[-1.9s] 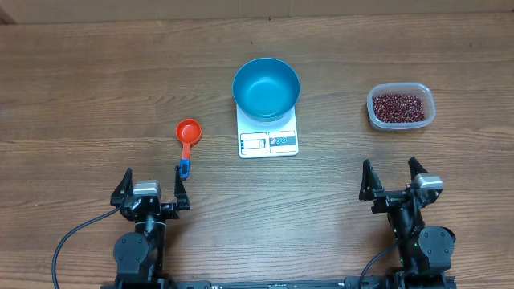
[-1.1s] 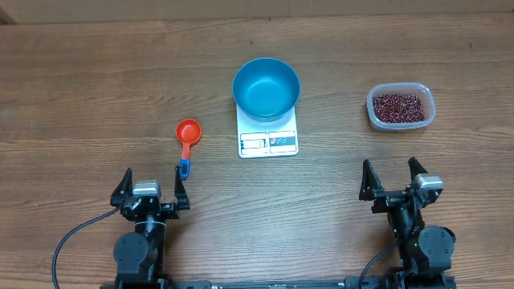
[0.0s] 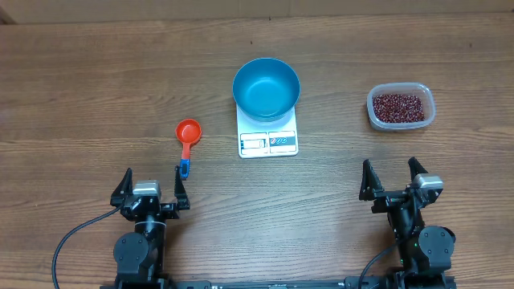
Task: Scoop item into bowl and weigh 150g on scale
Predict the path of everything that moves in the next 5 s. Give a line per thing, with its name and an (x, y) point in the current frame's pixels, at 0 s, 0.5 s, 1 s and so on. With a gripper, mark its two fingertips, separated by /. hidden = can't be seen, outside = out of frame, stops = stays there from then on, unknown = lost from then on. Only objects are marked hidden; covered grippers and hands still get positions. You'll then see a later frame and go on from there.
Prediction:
robot's left gripper: (132, 170)/(177, 169) (132, 170)/(177, 169) (132, 170)/(177, 169) (132, 170)/(177, 169) (132, 170)/(177, 169) (132, 170)/(177, 169) (138, 173)/(182, 173) (126, 182)/(174, 183) (123, 170)/(172, 171) (126, 159)/(173, 162) (131, 148)/(176, 151)

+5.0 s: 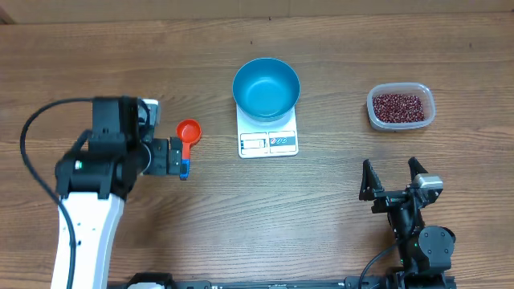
robot's left gripper: (131, 148)/(176, 151) (137, 132)/(181, 138) (138, 136)/(179, 141) (139, 135)/(179, 139) (141, 137)/(180, 141) (142, 135)/(181, 139) stops

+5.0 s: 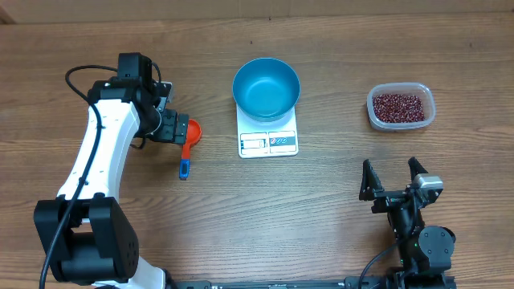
robot's left gripper: (145, 132)/(183, 136) (146, 136)/(184, 140) (146, 136)/(184, 140) (146, 138)/(184, 141) (148, 145)/(185, 148) (148, 142)/(186, 146) (145, 139)/(183, 142) (150, 139)/(185, 142) (152, 135)/(187, 137) stops

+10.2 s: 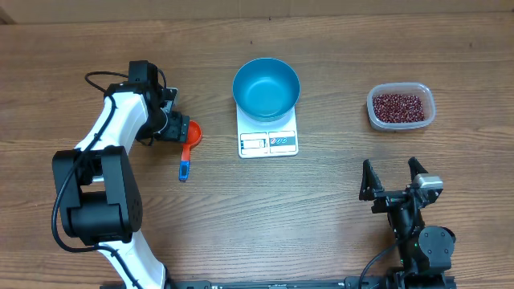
red measuring scoop with blue handle tip: (188, 146) (188, 146) (188, 146) (187, 147) (181, 147) (174, 147) (174, 137) (176, 123) (176, 117) (182, 111) (205, 113)
robot's left gripper: (157, 134)/(186, 136) (155, 132)/(189, 135) (153, 135)/(187, 138) (155, 138)/(188, 141) (170, 138)/(174, 138) (172, 139)/(172, 139) (171, 122)/(171, 122) (170, 114)/(170, 114) (167, 110)/(167, 110) (173, 109)/(173, 109) (192, 111)/(192, 111)

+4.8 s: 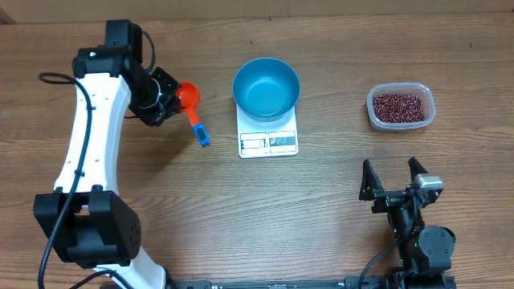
red measuring scoop with blue handle tip: (192, 108) (224, 119) (253, 129) (270, 135) (273, 136) (273, 135) (274, 135) (279, 136) (284, 133) (289, 131) (298, 131)
robot's left gripper: (182, 109)/(182, 109) (209, 116)/(210, 116) (240, 127)/(240, 127) (253, 133)/(253, 133) (255, 134)/(255, 134) (255, 134)/(255, 134) (255, 135)/(255, 134) (259, 136)/(259, 136) (262, 136)/(262, 136) (275, 135)/(275, 135) (283, 138)/(283, 137)
robot's right gripper: (367, 162)/(409, 159) (367, 162)/(409, 159) (367, 162)/(409, 159) (367, 162)/(409, 159) (367, 162)/(409, 159) (364, 162)/(399, 159) (352, 169)/(377, 163) (348, 157)/(371, 153) (331, 141)/(342, 146) (321, 144)/(326, 153) (317, 145)/(322, 153)

